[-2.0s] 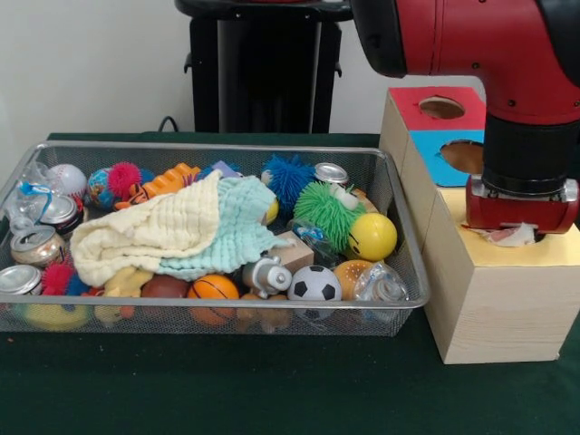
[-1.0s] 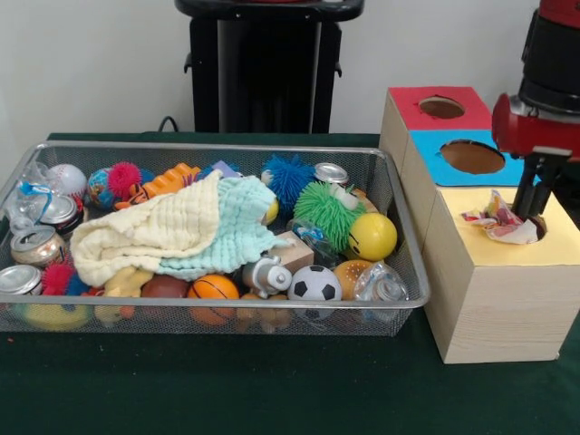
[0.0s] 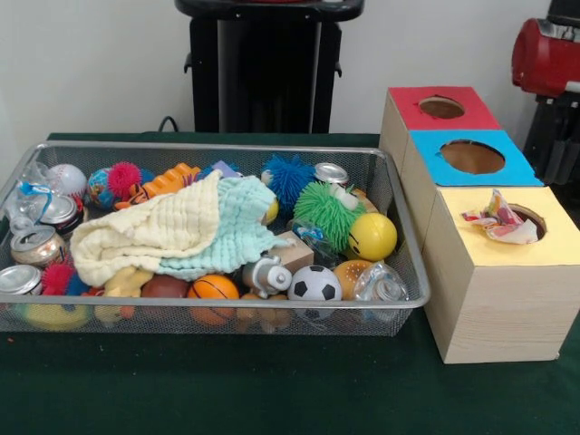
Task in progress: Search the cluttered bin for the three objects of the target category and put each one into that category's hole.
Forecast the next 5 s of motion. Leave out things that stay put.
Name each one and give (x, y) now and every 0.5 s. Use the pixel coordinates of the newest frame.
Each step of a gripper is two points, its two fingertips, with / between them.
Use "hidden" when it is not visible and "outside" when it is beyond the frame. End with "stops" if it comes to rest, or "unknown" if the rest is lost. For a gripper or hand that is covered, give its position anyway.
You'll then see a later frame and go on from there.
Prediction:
gripper: (549, 183)/(549, 183) (477, 161)/(477, 161) (425, 132)/(425, 132) (387, 131)/(387, 131) (331, 152)/(331, 152) (276, 182)/(276, 182) (254, 202)/(254, 202) (247, 210)/(247, 210) (240, 204)/(240, 204) (242, 193)/(225, 188) (225, 190)/(182, 175)

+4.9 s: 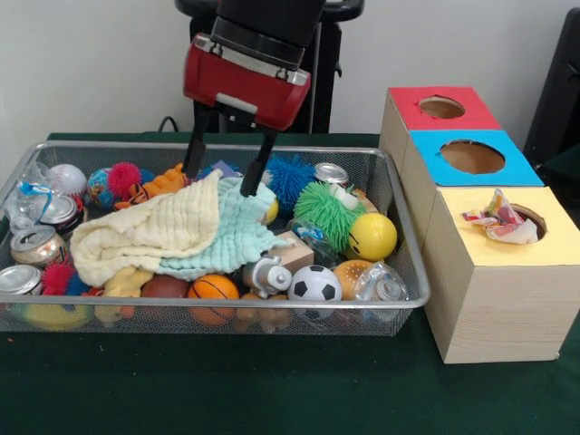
pale yellow cloth: (145, 230) (145, 230) (145, 230) (145, 230) (145, 230) (145, 230) (140, 231) (129, 232) (121, 235) (111, 241) (125, 240)
light blue cloth: (227, 230) (227, 230) (227, 230) (227, 230) (227, 230) (227, 230) (225, 232) (220, 233) (216, 234) (212, 241) (221, 243)
green spiky ball: hidden hidden hidden hidden hidden hidden hidden hidden (179, 228) (168, 239) hidden
gripper: (230, 192)/(187, 177) (209, 188)/(166, 173) (189, 224)/(147, 211) (210, 257)/(171, 248) (251, 263)/(214, 256) (275, 254)/(240, 247) (244, 248)/(211, 239) (206, 236)/(174, 225) (193, 245)/(162, 234) (177, 274)/(149, 264) (183, 265)/(181, 264)

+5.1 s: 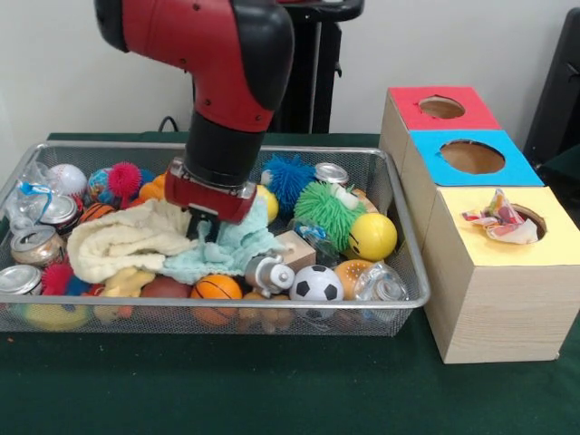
pale yellow cloth: (130, 239) (167, 252) (215, 223) (251, 187) (257, 155) (262, 131) (249, 123) (187, 126) (150, 133) (134, 144) (111, 175)
light blue cloth: (224, 243) (251, 238) (294, 203) (326, 174) (336, 140) (344, 115) (333, 107) (274, 114) (234, 122) (214, 132) (194, 172)
green spiky ball: hidden (208, 237) (250, 195) (279, 153) (286, 114) (290, 86) (277, 79) (219, 86) (181, 98) (162, 110) (152, 146)
gripper: (188, 262)/(186, 261) (227, 235)/(225, 234) (274, 181)/(272, 181) (306, 128)/(304, 127) (314, 87)/(312, 86) (322, 58)/(320, 58) (318, 50)/(315, 50) (254, 60)/(252, 59) (206, 74)/(204, 73) (190, 86)/(187, 85) (178, 98)/(153, 89)

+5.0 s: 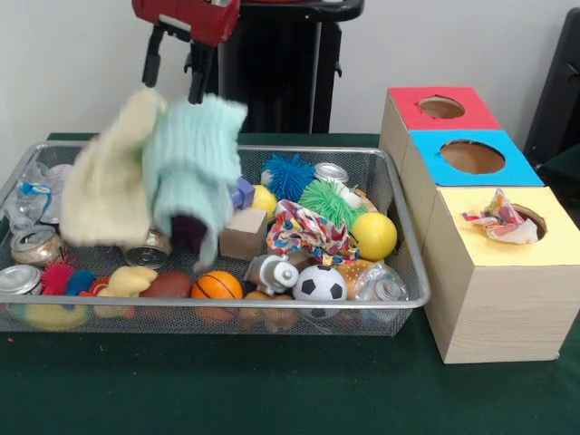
pale yellow cloth: (111, 175) (110, 216) stops
light blue cloth: (194, 172) (219, 224) stops
green spiky ball: (152, 146) (180, 232) stops
gripper: (178, 98)/(153, 89) (175, 104)/(140, 92) (192, 109)/(156, 98) (242, 117)/(204, 107) (294, 135)/(256, 128) (309, 170)/(272, 164) (311, 199)/(276, 194) (318, 216)/(285, 212) (335, 231)/(302, 228) (336, 241)/(304, 237) (336, 243)/(302, 239)

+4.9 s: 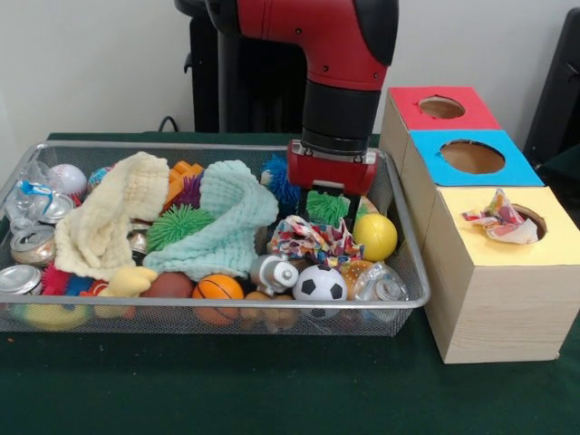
crumpled polka-dot paper: (315, 241) (316, 242) (314, 240) (326, 241) (355, 202) (384, 166) (417, 148) (492, 140) (533, 148) (504, 180) (488, 204)
gripper: (336, 244)/(303, 240) (331, 240)/(297, 236) (313, 246)/(313, 246) (320, 243)/(320, 243) (364, 191)/(364, 191) (395, 155)/(395, 155) (431, 134)/(431, 134) (521, 122)/(521, 122) (557, 135)/(557, 135) (516, 173)/(516, 173) (471, 208)/(471, 208)

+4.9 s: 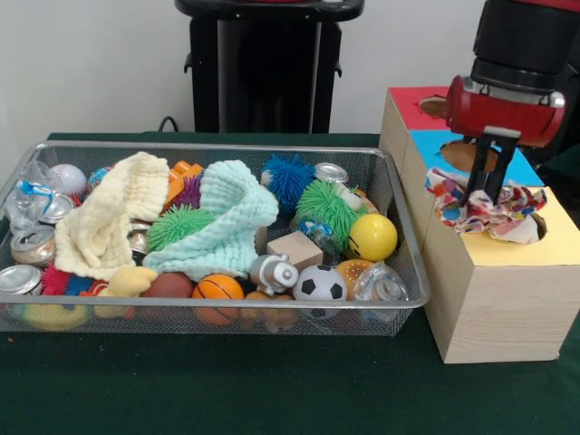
crumpled polka-dot paper: (486, 203) (495, 207) (503, 210) (508, 215) (512, 234) (513, 246) (513, 244) (515, 235) (520, 229) (519, 227) (516, 226)
crumpled pale patterned paper: (504, 226) (507, 227) (510, 229) (515, 232) hidden hidden hidden hidden hidden hidden hidden
gripper: (478, 201)/(478, 201) (473, 220)/(473, 220) (494, 224)/(494, 224) (497, 234)/(497, 234) (503, 261)/(503, 261) (516, 278)/(516, 278) (514, 269)/(514, 269) (505, 239)/(505, 239) (520, 227)/(520, 227) (521, 229)/(521, 229) (546, 233)/(503, 224)

